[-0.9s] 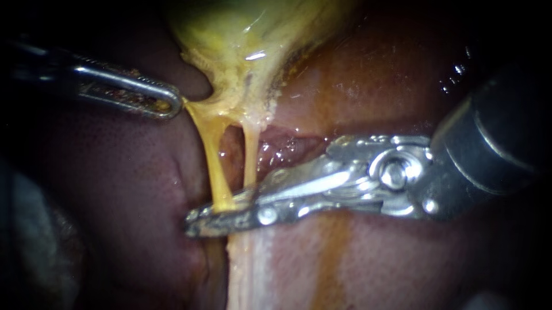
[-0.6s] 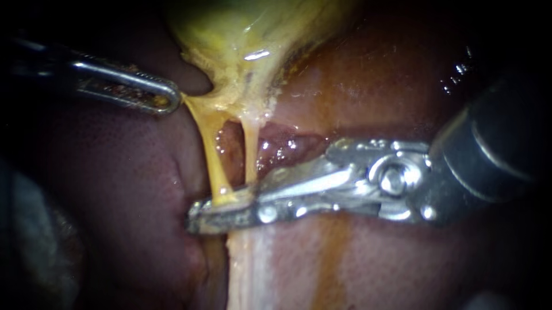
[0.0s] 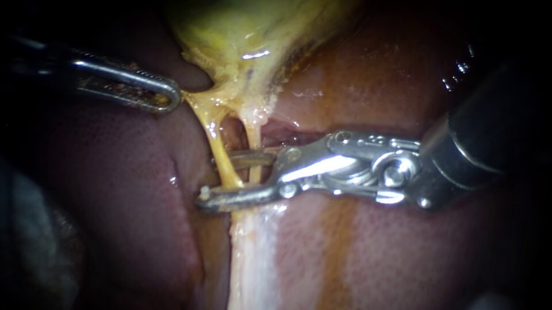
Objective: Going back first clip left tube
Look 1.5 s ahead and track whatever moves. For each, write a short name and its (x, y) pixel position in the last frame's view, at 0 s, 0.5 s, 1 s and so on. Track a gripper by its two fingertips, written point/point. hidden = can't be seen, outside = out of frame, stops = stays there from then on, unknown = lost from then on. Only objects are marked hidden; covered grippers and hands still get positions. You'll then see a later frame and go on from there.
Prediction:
white surgical clip: (228, 194) (228, 195) (231, 198) (240, 211)
yellow tissue tube: (219, 155) (219, 155) (223, 158) (240, 171)
left gripper: (179, 95)/(178, 101) (179, 95)/(177, 101) (185, 98)/(184, 105) (214, 116)/(212, 123)
right gripper: (213, 161)/(198, 205) (283, 151)/(279, 208) (343, 139)/(342, 198) (346, 141)/(344, 201)

